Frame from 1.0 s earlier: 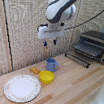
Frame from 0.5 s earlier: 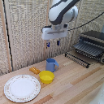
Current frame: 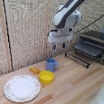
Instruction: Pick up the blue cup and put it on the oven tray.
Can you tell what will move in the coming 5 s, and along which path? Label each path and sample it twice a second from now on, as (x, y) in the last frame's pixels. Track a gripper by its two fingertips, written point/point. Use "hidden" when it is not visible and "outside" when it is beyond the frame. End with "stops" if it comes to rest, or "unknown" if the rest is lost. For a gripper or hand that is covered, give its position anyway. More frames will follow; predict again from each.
blue cup: (51, 65) (51, 65) (51, 65) (51, 66) (51, 66) (50, 65) (49, 54) (50, 45) (61, 40) (71, 35) (79, 33)
gripper: (63, 47)/(55, 49) (61, 55)/(53, 57) (60, 62)/(52, 64) (58, 64)/(51, 66) (56, 65)/(52, 66) (54, 64)/(54, 64) (53, 53)/(53, 53) (55, 44)/(54, 44) (64, 33)/(64, 33) (76, 31)/(76, 31) (86, 32)/(85, 32)

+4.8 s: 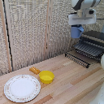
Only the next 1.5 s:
blue cup: (77, 32) (82, 36) (87, 41) (90, 44)
gripper: (82, 32)/(82, 32) (90, 34)/(90, 34) (96, 39)/(95, 39) (96, 46)/(95, 46)

